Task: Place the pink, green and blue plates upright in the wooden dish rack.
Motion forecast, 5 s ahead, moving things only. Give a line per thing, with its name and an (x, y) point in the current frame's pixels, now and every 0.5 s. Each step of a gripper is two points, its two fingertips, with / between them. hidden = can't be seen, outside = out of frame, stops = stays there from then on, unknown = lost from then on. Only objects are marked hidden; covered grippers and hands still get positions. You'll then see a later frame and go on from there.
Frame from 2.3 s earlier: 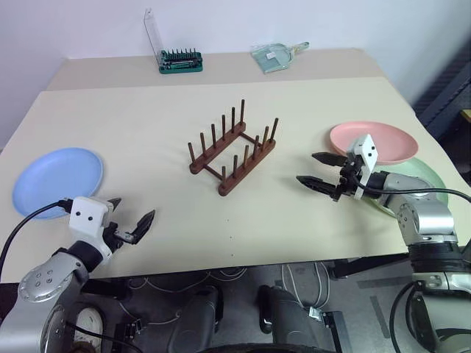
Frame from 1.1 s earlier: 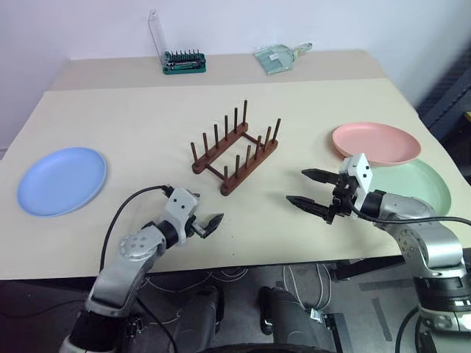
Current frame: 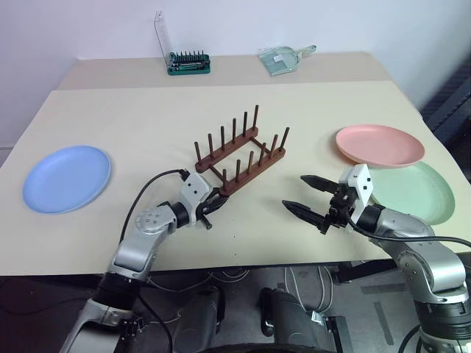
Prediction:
wooden dish rack: (241, 154) (256, 173) (262, 178) (261, 175) (258, 166) (258, 160) stops
pink plate: (380, 146) (380, 146) (380, 146) (375, 145) (372, 144) (374, 144) (378, 143) (365, 128) (345, 101) (324, 75) (310, 110)
left gripper: (220, 189)/(229, 196) (219, 194)/(227, 211) (219, 212)/(222, 223) (226, 214)/(228, 218) (227, 197)/(228, 200) (232, 192)/(233, 195) (246, 197)/(247, 200) (246, 196)/(247, 199) (242, 190)/(244, 193) (238, 184)/(240, 187) (240, 184)/(241, 187)
right gripper: (300, 176)/(282, 201) (304, 186)/(286, 210) (304, 201)/(296, 213) (297, 202)/(295, 206) (292, 191)/(290, 194) (309, 174)/(307, 179) (340, 156)/(337, 164) (343, 130)/(341, 135) (337, 92)/(335, 95) (332, 53)/(329, 56) (320, 82)/(317, 85)

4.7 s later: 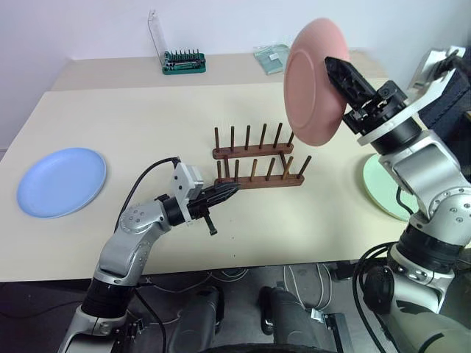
pink plate: (317, 82) (308, 115) (305, 128) (303, 133) (303, 133) (303, 133) (303, 133) (303, 133) (301, 133) (308, 133) (304, 133)
green plate: (408, 188) (408, 188) (408, 188) (408, 188) (411, 187) (432, 107) (392, 48) (300, 85) (266, 108) (265, 131) (265, 135)
left gripper: (239, 184)/(241, 187) (240, 183)/(242, 186) (241, 182)/(243, 185) (251, 201)/(252, 204) (251, 214)/(252, 217) (247, 203)/(249, 206) (235, 190)/(236, 193) (223, 187)/(224, 190) stops
right gripper: (327, 57)/(325, 60) (327, 80)/(324, 82) (346, 73)/(341, 75) (384, 147)/(365, 159) (385, 187)/(375, 199) (401, 124)/(397, 129) (369, 61)/(365, 64) (296, 78)/(293, 80) (268, 91)/(265, 93) (267, 90)/(261, 91) (275, 83)/(263, 83)

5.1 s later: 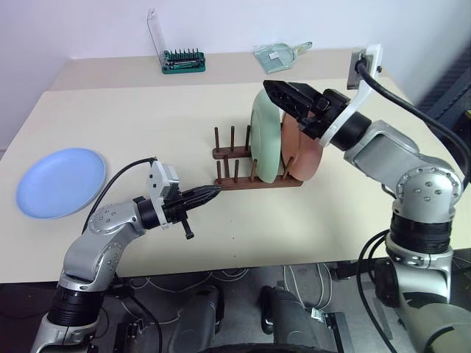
wooden dish rack: (260, 160) (255, 160) (255, 160) (255, 160) (255, 160) (255, 160) (255, 160) (253, 160) stops
pink plate: (302, 133) (297, 133) (300, 133) (302, 132) (299, 132) (297, 132) (296, 132) (295, 132) (292, 131) stops
green plate: (265, 135) (260, 135) (263, 135) (264, 135) (262, 134) (259, 134) stops
blue plate: (61, 183) (54, 186) (57, 184) (68, 174) (114, 129) (159, 85) (180, 70) (179, 64) (183, 61) (192, 89) (204, 109)
left gripper: (220, 187)/(222, 190) (83, 148)/(113, 155) (32, 198)/(34, 211) (54, 192)/(59, 198) (83, 139)/(87, 142) (112, 86)/(116, 86) (121, 66)/(129, 63) (65, 58)/(78, 51) (40, 75)/(50, 75) (141, 170)/(173, 184) (142, 169)/(174, 184)
right gripper: (277, 82)/(263, 82) (247, 83)/(228, 127) (224, 86)/(209, 134) (224, 98)/(210, 143) (208, 100)/(200, 146) (192, 103)/(191, 148) (184, 119)/(186, 143) (180, 120)/(182, 126) (181, 102)/(179, 106) (188, 91)/(181, 93) (196, 95)/(187, 97)

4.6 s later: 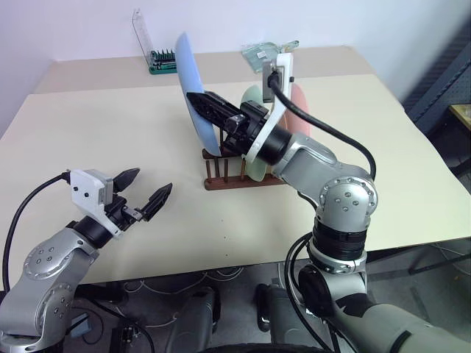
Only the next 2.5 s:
pink plate: (290, 131) (290, 131) (290, 131) (290, 131) (299, 132) (298, 132)
blue plate: (198, 95) (205, 112) (212, 129) (215, 136) (223, 136) (222, 136)
left gripper: (140, 168)/(172, 183) (143, 169)/(175, 184) (145, 169)/(177, 184) (148, 168)/(180, 184) (147, 168)/(179, 183) (128, 180)/(159, 193)
right gripper: (193, 92)/(186, 94) (196, 96)/(188, 98) (200, 101)/(189, 102) (221, 91)/(194, 96) (329, 59)/(296, 86) (359, 130)/(334, 154)

